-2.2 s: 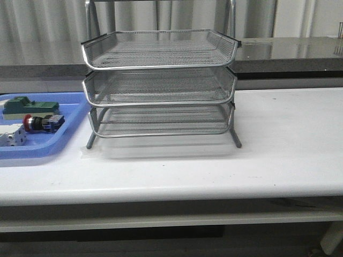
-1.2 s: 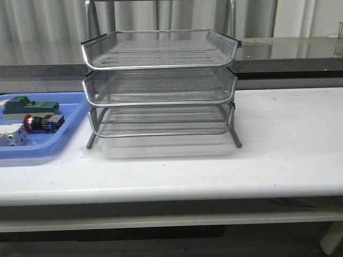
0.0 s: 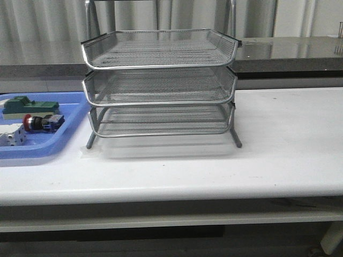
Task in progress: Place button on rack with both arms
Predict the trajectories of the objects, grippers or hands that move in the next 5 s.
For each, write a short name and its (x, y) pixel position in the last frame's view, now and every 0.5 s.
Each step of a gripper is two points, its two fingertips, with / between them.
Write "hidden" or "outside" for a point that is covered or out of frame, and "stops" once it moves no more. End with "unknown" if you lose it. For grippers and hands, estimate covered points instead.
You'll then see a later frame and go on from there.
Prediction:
silver wire mesh tray: (160, 87) (160, 87) (160, 87) (160, 87) (160, 87) (159, 87) (159, 87) (158, 91) (157, 100) (156, 105) (156, 105)
right gripper: outside outside (244, 77)/(269, 99) (230, 81)/(254, 101) (215, 89)/(236, 107) (210, 93)/(226, 108) (208, 96)/(217, 105) (210, 106)/(218, 115) (215, 121)/(225, 132) (216, 130)/(239, 153) outside

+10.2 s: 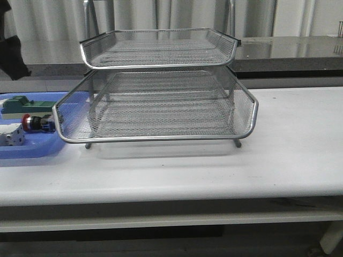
red push button switch: (43, 123) (43, 123) (43, 123) (43, 123) (43, 123) (40, 112) (35, 93) (25, 54) (19, 15) (69, 16) (133, 60)
left gripper: (17, 79)/(28, 74) (34, 105)/(41, 99) (44, 124)/(48, 117) (44, 134)/(47, 125) (45, 138)/(47, 130) (42, 125)/(45, 119) (38, 104)/(42, 100) (27, 63)/(32, 60) outside (108, 37)/(111, 32) (133, 72)/(136, 67)

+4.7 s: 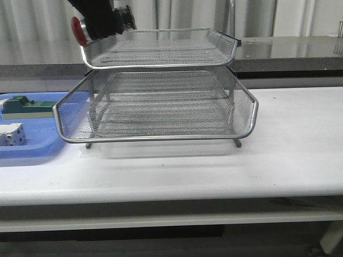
red push button switch: (103, 26) (145, 77) (154, 103) (154, 108) stops
left gripper: (108, 37)/(111, 32) (145, 89)/(147, 85) (156, 114)/(159, 108) (158, 117)/(162, 109) outside outside outside outside outside outside outside

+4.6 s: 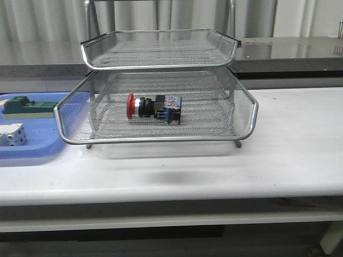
red push button switch: (154, 108) (154, 108) (154, 108) (154, 108) (154, 108) (154, 107) (156, 101) (158, 88) (158, 82) stops
silver wire mesh tray: (156, 107) (156, 107) (156, 107) (156, 107) (156, 107) (156, 106) (158, 101) (159, 90) (160, 86) stops
right gripper: outside outside outside outside outside (200, 178)/(207, 187) (172, 153)/(177, 159) (172, 124)/(177, 129) (181, 107)/(186, 113) (198, 79)/(203, 85) outside

